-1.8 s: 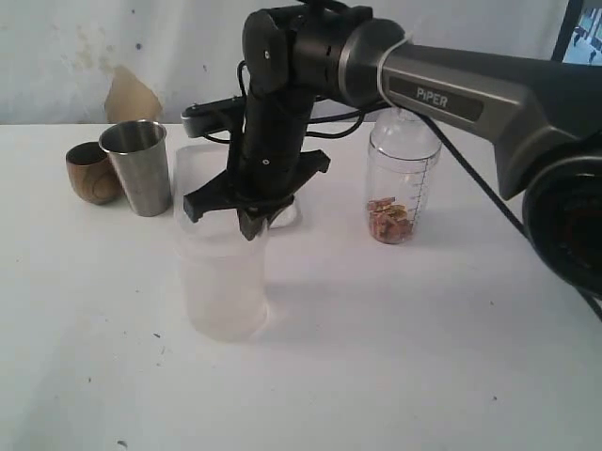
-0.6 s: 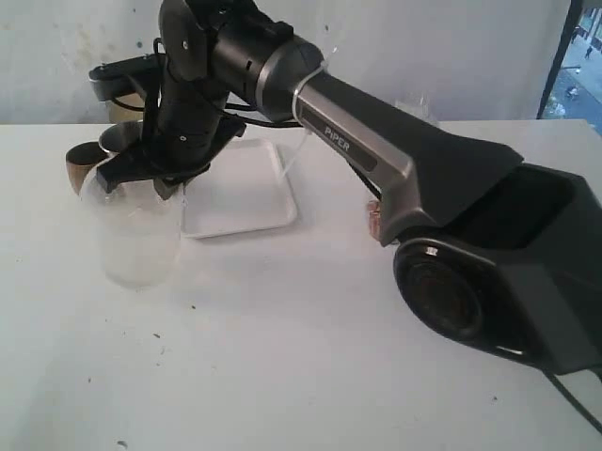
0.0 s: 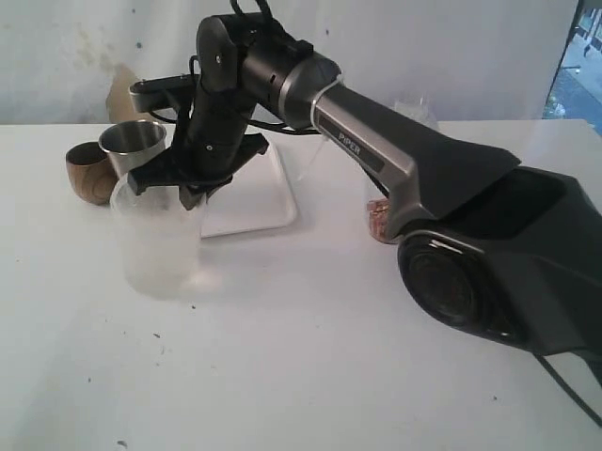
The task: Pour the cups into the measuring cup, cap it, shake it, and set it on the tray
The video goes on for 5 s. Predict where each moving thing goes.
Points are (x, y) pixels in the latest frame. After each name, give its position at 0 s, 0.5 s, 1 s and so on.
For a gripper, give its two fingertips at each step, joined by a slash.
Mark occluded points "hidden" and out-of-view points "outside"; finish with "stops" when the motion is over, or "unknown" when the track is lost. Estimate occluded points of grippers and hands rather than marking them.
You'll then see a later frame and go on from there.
clear capped measuring shaker with brown pieces: (401, 169) (401, 169) (401, 169) (401, 169) (401, 169) (401, 169) (401, 169) (399, 169) (389, 168) (342, 142) (272, 137)
robot's right gripper: (185, 206)/(189, 205) (174, 213)/(178, 212) (154, 218)/(187, 206) (155, 202)/(198, 185) (138, 79)/(189, 60) (299, 69)/(349, 38) (402, 189)/(476, 161) (369, 203)/(440, 176) (349, 172)/(410, 149) (298, 167)/(352, 143) (230, 113)/(286, 100)

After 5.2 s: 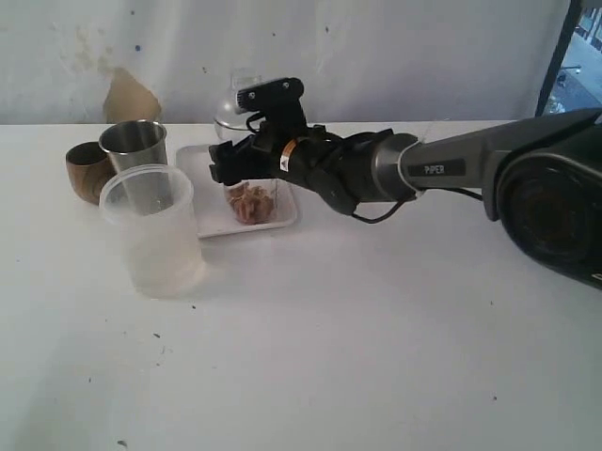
robot's right gripper: (214, 151)/(266, 132) (209, 152)/(266, 125) (206, 100)/(271, 73) outside outside outside outside outside outside outside outside

